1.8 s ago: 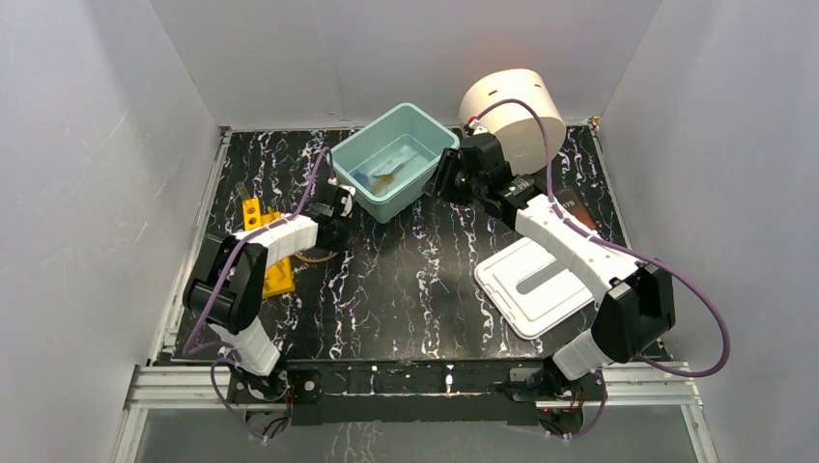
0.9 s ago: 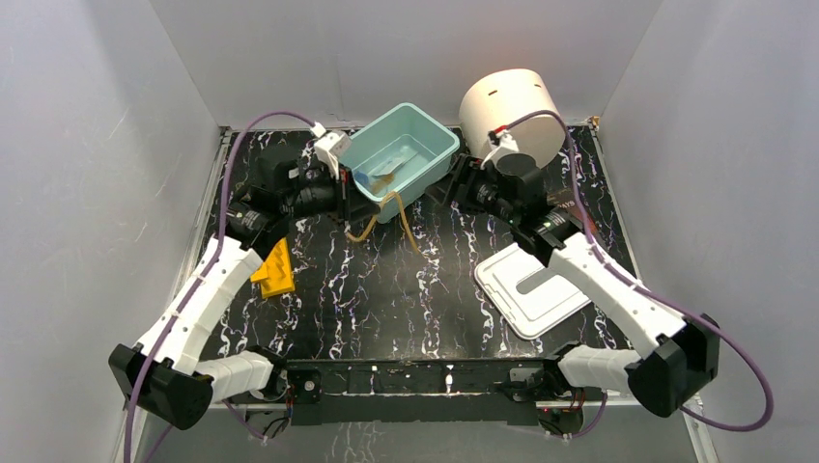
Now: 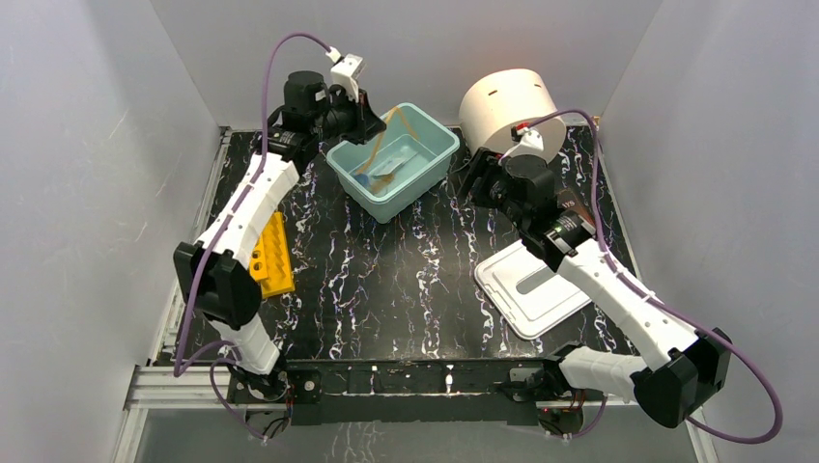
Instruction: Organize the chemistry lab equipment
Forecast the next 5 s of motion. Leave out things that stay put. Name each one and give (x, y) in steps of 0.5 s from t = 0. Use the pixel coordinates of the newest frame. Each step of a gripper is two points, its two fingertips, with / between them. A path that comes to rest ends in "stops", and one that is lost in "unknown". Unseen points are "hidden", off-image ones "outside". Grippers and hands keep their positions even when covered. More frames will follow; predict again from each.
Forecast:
tan rubber tubing: (386, 134) (385, 144) (384, 154) (386, 165) (390, 169) (393, 170) (395, 172) (397, 176) (399, 181) hidden hidden
teal plastic bin: (394, 161) (395, 161) (396, 161) (397, 161) (397, 161) (397, 163) (398, 168) (398, 173) (399, 176) (399, 185) (398, 194)
robot's left gripper: (386, 125)/(387, 125) (398, 133)/(399, 134) (398, 144)/(399, 144) (401, 155)/(405, 156) (391, 168)/(403, 170) (390, 186)/(395, 187) (393, 200)/(397, 202) (396, 212)/(402, 215) (395, 213)/(408, 220) (403, 224)/(412, 231) (414, 240)/(423, 246)
robot's right gripper: (452, 175)/(475, 180) (451, 176)/(475, 181) (448, 181)/(472, 185) (449, 186)/(473, 190) (447, 187)/(471, 191) (447, 189)/(470, 194) (456, 202)/(477, 209) (477, 236)/(498, 244) (475, 237)/(496, 246) (478, 244)/(499, 253) (484, 249)/(503, 257)

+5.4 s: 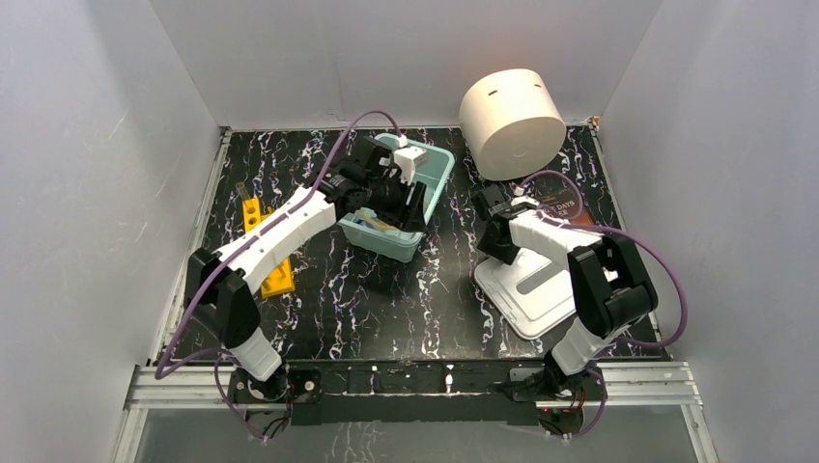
white bin lid: (540, 280) (537, 266) (537, 253) (531, 242) (528, 240) (525, 241) (519, 242) (506, 232) (457, 166) (421, 152) (412, 141)
robot's left gripper: (411, 221)/(426, 229) (399, 197)/(420, 204) (413, 207)/(433, 211) (438, 219)/(457, 221) (469, 252)/(488, 253) (482, 249)/(489, 249) (485, 251)/(489, 251) (465, 241)/(469, 241) (399, 195)/(402, 195) (371, 182)/(373, 181) (363, 174)/(364, 173)
robot's right gripper: (491, 253)/(504, 260) (496, 253)/(497, 254) (499, 234)/(500, 235) (497, 224)/(499, 226) (497, 223)/(498, 225) (495, 224)/(496, 226) (493, 222)/(494, 224) (486, 207)/(505, 223) (473, 165)/(496, 176) (451, 171)/(474, 183) (447, 160)/(461, 169)

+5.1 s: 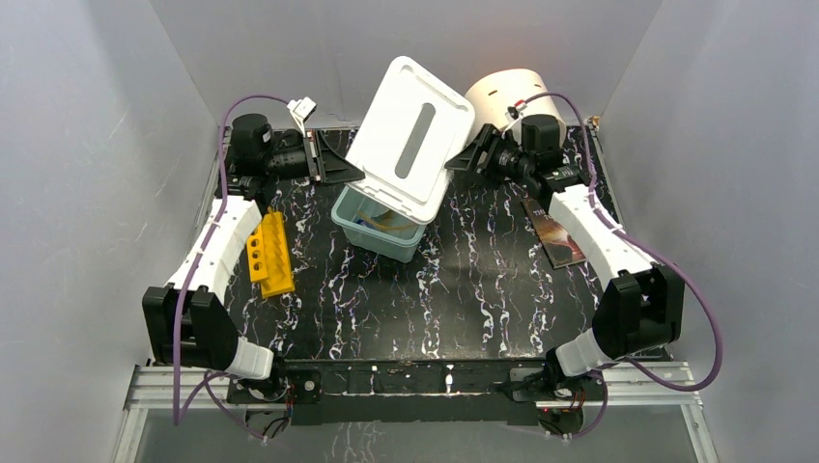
white bin lid: (411, 139) (408, 132) (408, 130) (405, 148) (409, 187) (407, 191) (406, 191) (409, 198) (403, 194) (400, 192) (396, 191)
robot's left gripper: (363, 175)/(365, 174) (359, 169)/(358, 168) (356, 167)/(355, 166) (349, 175)/(356, 166) (316, 182)/(336, 167) (318, 194)/(338, 177) (317, 197)/(338, 180) (320, 200)/(341, 182) (323, 204)/(346, 186) stops
robot's right gripper: (447, 164)/(461, 174) (442, 159)/(449, 166) (442, 155)/(445, 159) (443, 160)/(445, 163) (442, 174)/(443, 177) (448, 180)/(449, 183) (446, 194)/(450, 201) (442, 211)/(448, 218) (437, 204)/(444, 213) (429, 201)/(437, 211) (430, 196)/(443, 212)

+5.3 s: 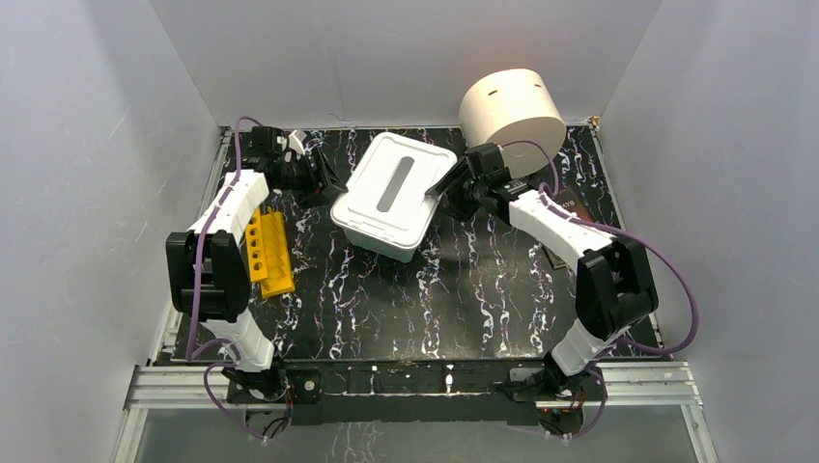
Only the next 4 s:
robot's left gripper: (329, 201)/(346, 190) (328, 201)/(343, 191) (327, 201)/(345, 189) (323, 192)/(343, 180) (303, 168)/(334, 155) (296, 194)/(328, 178) (293, 218)/(324, 202) (305, 228)/(327, 216) (289, 214)/(323, 197)
robot's right gripper: (428, 193)/(443, 209) (427, 192)/(442, 205) (428, 194)/(436, 200) (425, 189)/(440, 199) (438, 163)/(462, 170) (437, 164)/(463, 167) (437, 164)/(460, 166) (438, 165)/(454, 167) (443, 146)/(468, 146)

